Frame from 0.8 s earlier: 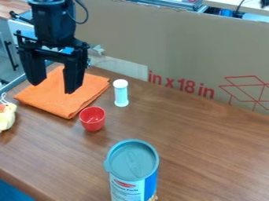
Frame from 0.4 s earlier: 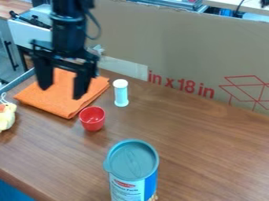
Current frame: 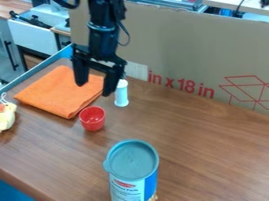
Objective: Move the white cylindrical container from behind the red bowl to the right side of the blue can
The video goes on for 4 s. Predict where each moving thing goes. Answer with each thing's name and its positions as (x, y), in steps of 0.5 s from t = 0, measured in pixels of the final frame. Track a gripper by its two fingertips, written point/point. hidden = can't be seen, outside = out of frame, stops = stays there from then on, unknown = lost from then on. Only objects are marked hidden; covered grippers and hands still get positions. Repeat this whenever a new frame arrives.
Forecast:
white cylindrical container: (121, 93) (121, 93) (121, 93) (123, 91) (122, 84) (129, 83) (171, 105) (186, 134) (190, 144)
black robot gripper: (82, 84)/(107, 95) (100, 88)/(121, 99) (101, 86)/(123, 96) (109, 89)/(129, 98) (109, 83)/(127, 90) (117, 83)/(133, 89) (158, 102)/(174, 112) (173, 130)/(188, 144) (175, 140)/(193, 158)

